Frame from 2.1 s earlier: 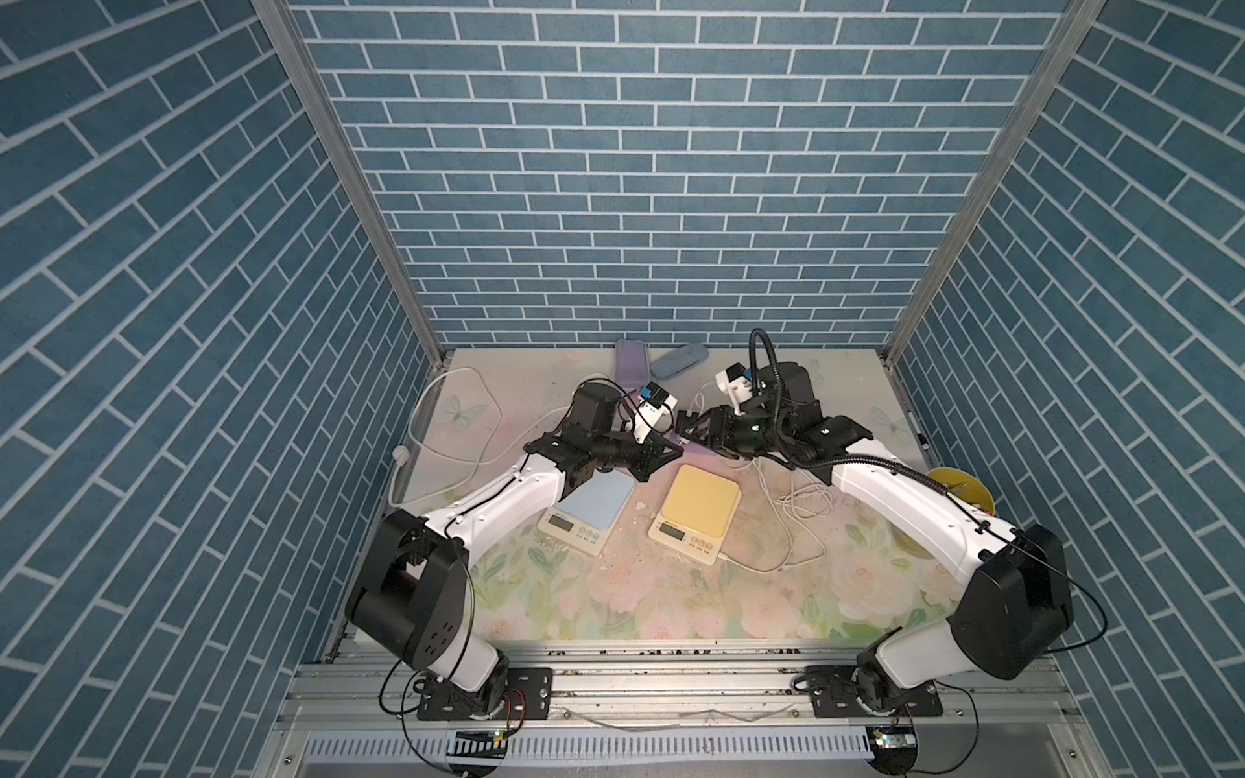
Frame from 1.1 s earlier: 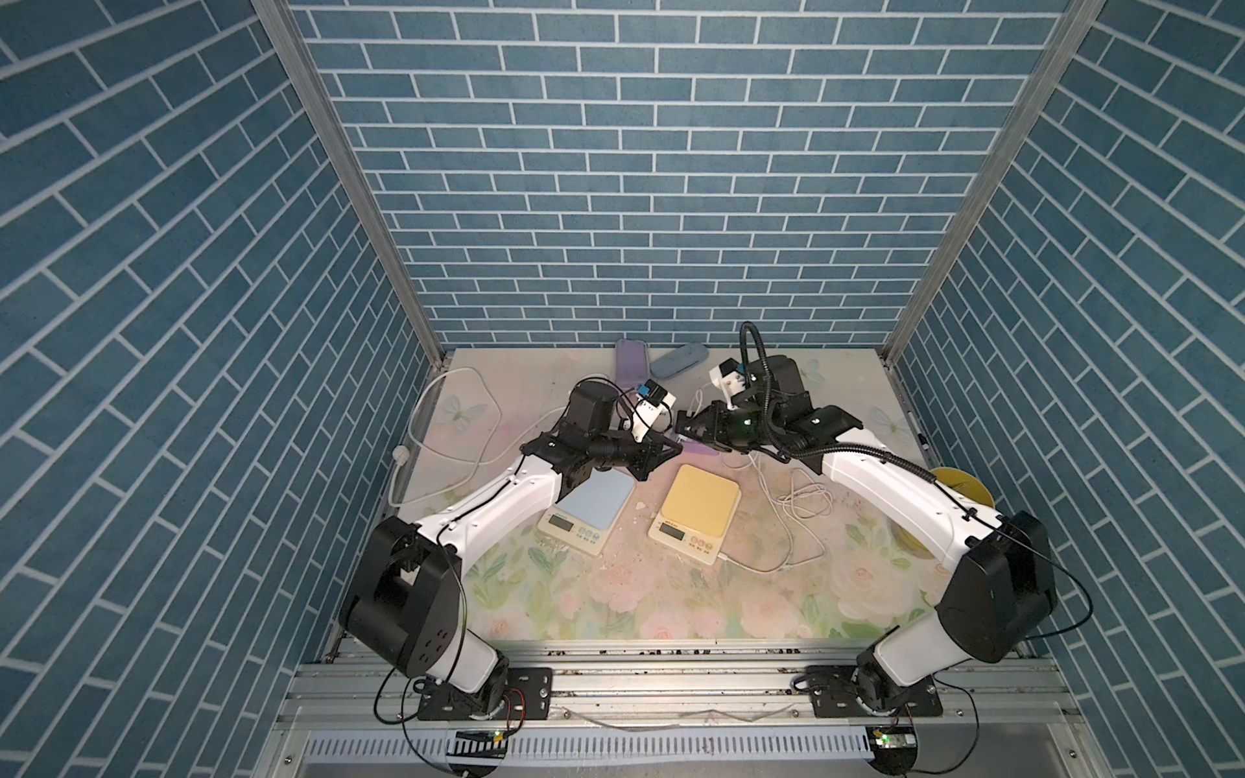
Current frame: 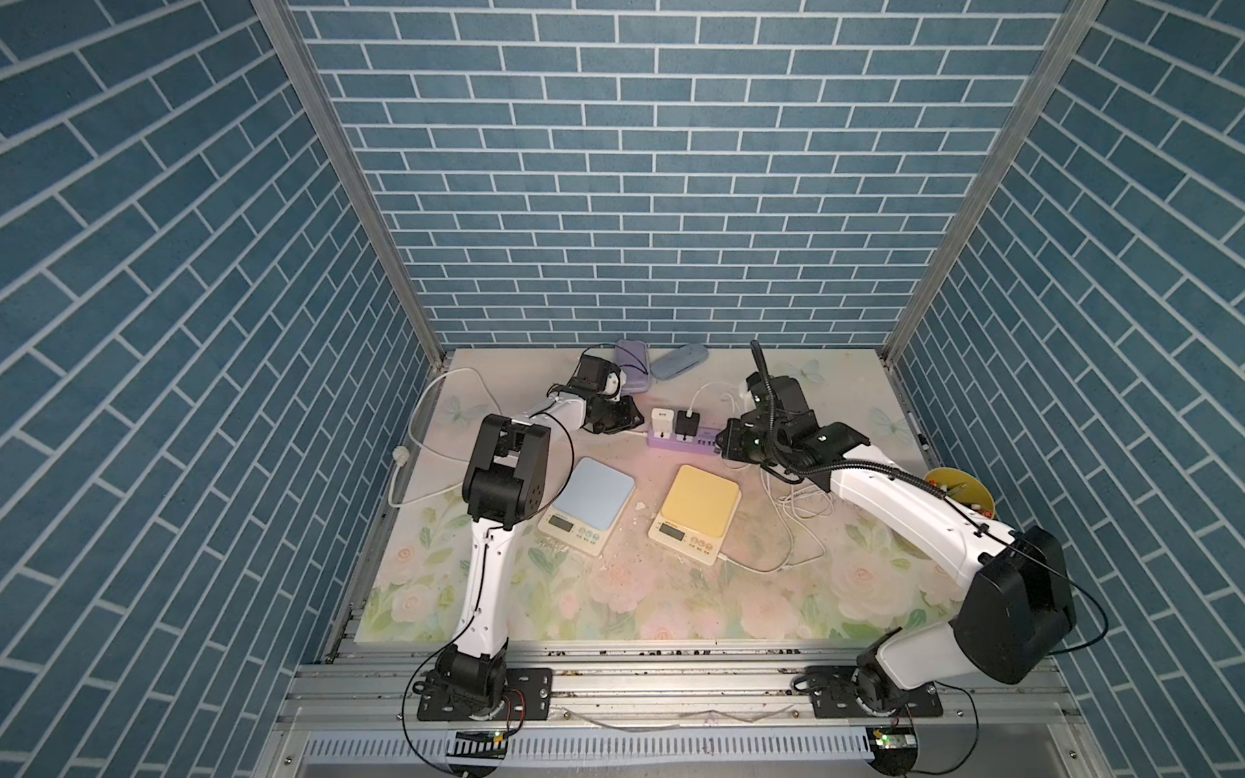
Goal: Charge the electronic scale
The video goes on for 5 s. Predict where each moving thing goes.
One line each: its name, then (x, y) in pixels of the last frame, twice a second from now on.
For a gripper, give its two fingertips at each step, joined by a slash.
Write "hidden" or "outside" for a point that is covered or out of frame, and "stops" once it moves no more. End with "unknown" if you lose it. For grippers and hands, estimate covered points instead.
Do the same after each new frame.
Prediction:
robot's left gripper: (633, 422)/(643, 419) (627, 448)/(639, 445) (628, 458)/(640, 454) (628, 453)/(640, 447) stops
robot's right gripper: (718, 438)/(722, 439) (708, 425)/(712, 426) (667, 428)/(672, 428) (660, 422)/(664, 421) (653, 422)/(657, 421) (653, 423)/(657, 422) (654, 426)/(658, 425) (653, 429)/(657, 428) (651, 429)/(655, 428) (651, 433)/(655, 431) (649, 436)/(666, 430)

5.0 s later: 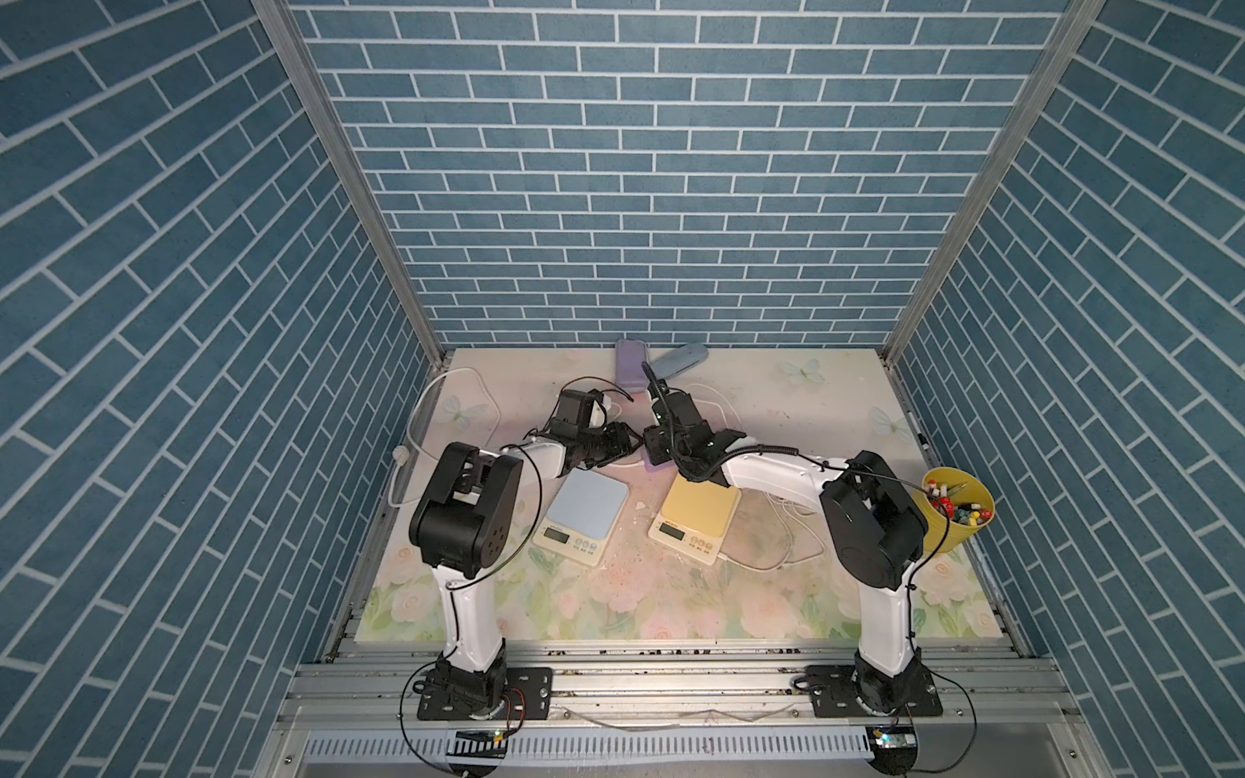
white charging cable: (778, 484) (778, 484) (778, 484) (778, 484) (778, 484) (776, 487) (764, 487) (744, 484) (724, 480) (716, 477) (710, 472)
robot's left gripper: (625, 448)/(642, 440) (603, 418)/(626, 416) (706, 481)/(724, 496) (798, 543)/(806, 559) (797, 552)/(804, 569) (805, 565)/(806, 566) (784, 511)/(785, 512) (710, 503)/(710, 504) (697, 510)/(697, 511) (703, 508)/(703, 509) (661, 459)/(671, 475)
robot's right gripper: (649, 436)/(666, 430) (672, 436)/(696, 428) (819, 494)/(850, 503) (842, 508)/(870, 525) (845, 507)/(872, 524) (841, 503)/(866, 519) (846, 462)/(866, 469) (752, 495)/(768, 480) (724, 519)/(735, 494) (711, 508)/(711, 507) (708, 495)/(708, 494)

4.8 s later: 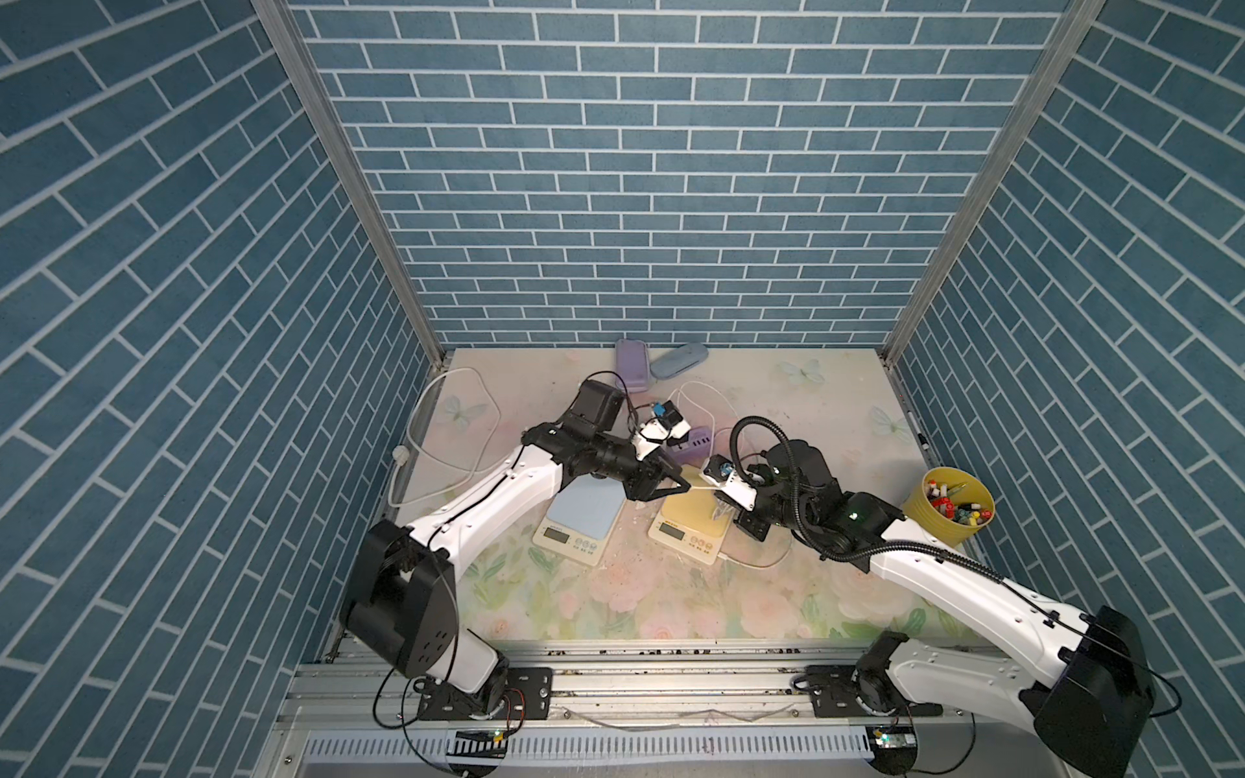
white charging cable: (712, 475) (706, 468) (704, 465) (703, 465) (696, 465) (690, 465) (689, 465) (689, 465) (692, 473) stops
robot's left gripper: (682, 473)/(689, 488) (635, 454)/(649, 466) (640, 456)/(650, 457) (644, 458)/(645, 458) (627, 464)/(628, 464) (624, 469)/(625, 468) (624, 470)/(625, 470) (611, 472)/(626, 469) (527, 482)/(553, 471) (526, 516)/(551, 501) (519, 530)/(546, 515)
robot's right gripper: (717, 495)/(717, 494) (686, 488)/(686, 488) (672, 480)/(673, 479) (665, 480)/(666, 479) (649, 485)/(658, 466) (636, 486)/(640, 474) (629, 482)/(633, 469) (630, 474)/(630, 474) (636, 519)/(636, 518) (622, 518)/(622, 518) (630, 536)/(630, 535)

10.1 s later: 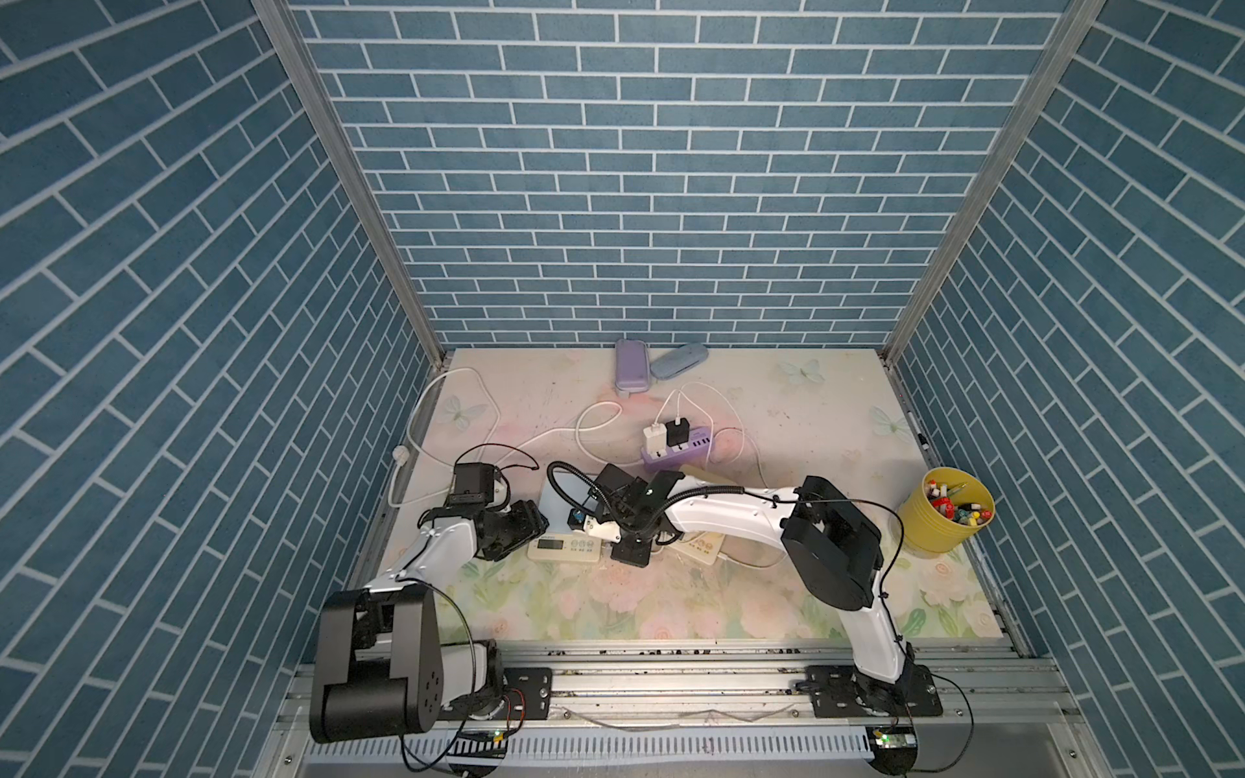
robot's left gripper: (522, 540)/(547, 525) (525, 540)/(550, 524) (527, 539)/(550, 528) (529, 539)/(553, 528) (531, 539)/(555, 527) (532, 538)/(556, 527) (535, 536)/(557, 525) (535, 529)/(554, 518) (510, 537)/(540, 519) (518, 507)/(551, 496) (666, 477)/(688, 506)
robot's right gripper: (620, 551)/(620, 550) (616, 552)/(616, 551) (624, 551)/(624, 551) (621, 550)/(621, 550) (619, 554)/(619, 553) (617, 555)/(617, 554) (614, 556)/(614, 556) (611, 555)/(612, 554) (607, 532)/(611, 517) (647, 493)/(658, 474) (759, 484)/(783, 478)

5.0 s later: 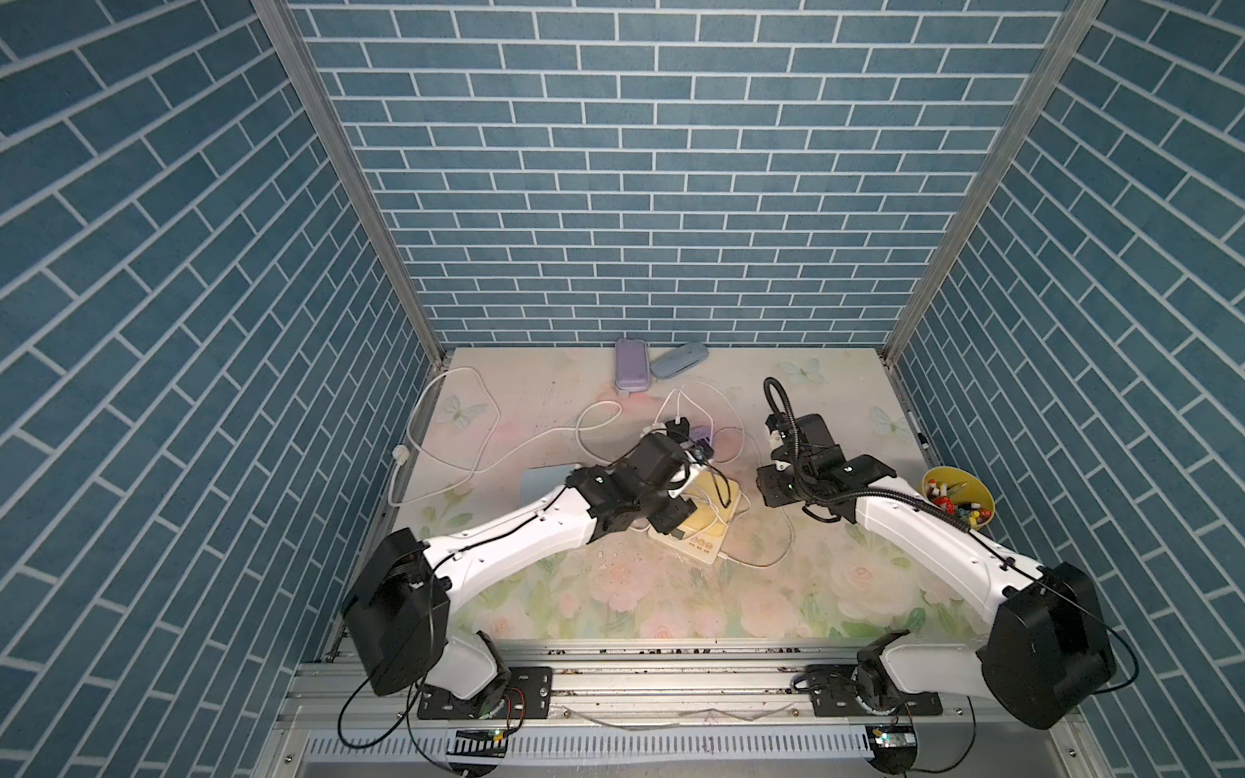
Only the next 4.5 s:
white charging cable: (687, 478) (687, 478) (687, 477) (675, 473) (659, 477) stops
robot's left gripper: (665, 477)/(688, 506) (736, 495)/(736, 527) (727, 504)/(727, 505) (703, 464)/(704, 466) (629, 478)/(630, 479) (589, 465)/(621, 484) (576, 426)/(620, 446) (493, 455)/(541, 457) stops
robot's right gripper: (759, 484)/(783, 478) (794, 497)/(818, 500) (793, 495)/(814, 498) (791, 492)/(810, 495) (789, 491)/(808, 494) (798, 484)/(828, 487) (836, 469)/(888, 479) (847, 470)/(896, 482) (832, 463)/(878, 471) (831, 462)/(877, 470)

